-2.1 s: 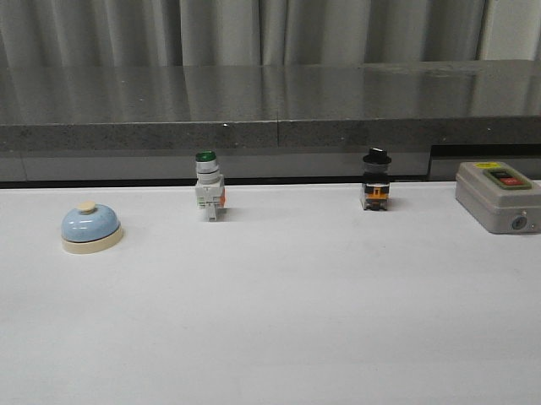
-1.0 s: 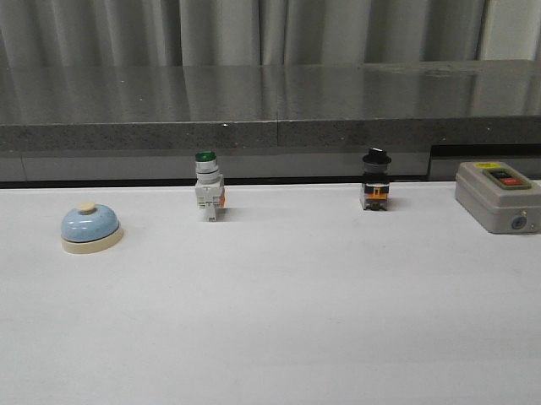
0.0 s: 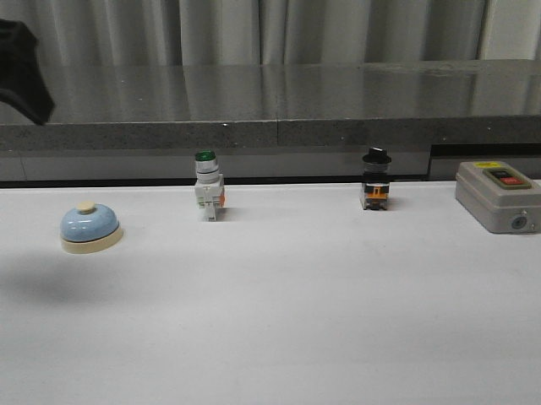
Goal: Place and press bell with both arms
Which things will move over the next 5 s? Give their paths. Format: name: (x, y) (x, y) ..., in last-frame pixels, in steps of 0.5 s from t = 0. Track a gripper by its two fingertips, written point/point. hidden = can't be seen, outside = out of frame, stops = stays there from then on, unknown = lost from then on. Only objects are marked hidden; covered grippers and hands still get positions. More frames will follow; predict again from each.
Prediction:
blue bell with cream base: (91, 229) (91, 229) (91, 229) (125, 231) (158, 232) (241, 244) (259, 257) stops
robot's left gripper: outside/(36, 116) (61, 189)/(112, 190) (71, 224)/(120, 225) (77, 225)/(112, 227) (128, 219)/(161, 226) (241, 232)/(276, 246) (254, 225)/(295, 240) (252, 176)/(263, 178) (105, 93)/(105, 93) outside outside

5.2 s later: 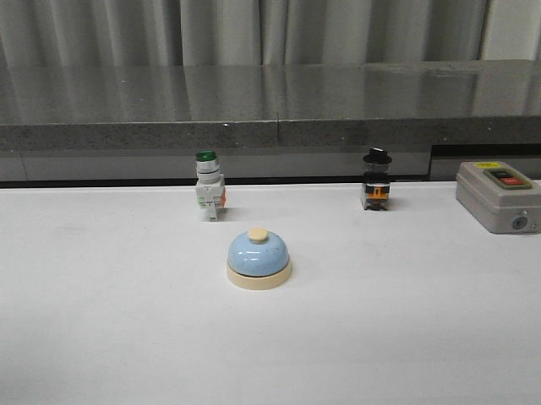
robot's right gripper: outside outside outside outside outside outside outside outside (510, 69)/(510, 69) (344, 133)/(344, 133) (256, 188)/(256, 188)

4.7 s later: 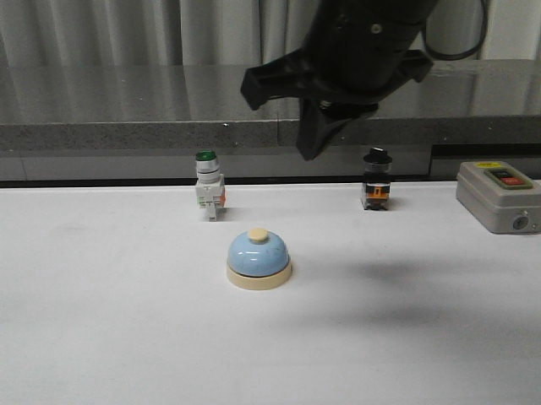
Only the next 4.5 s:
robot's right gripper: (307, 156)/(307, 156) (250, 213)/(250, 213) (253, 244)/(253, 244) (306, 149)/(306, 149) (485, 107)/(485, 107) outside outside outside outside outside

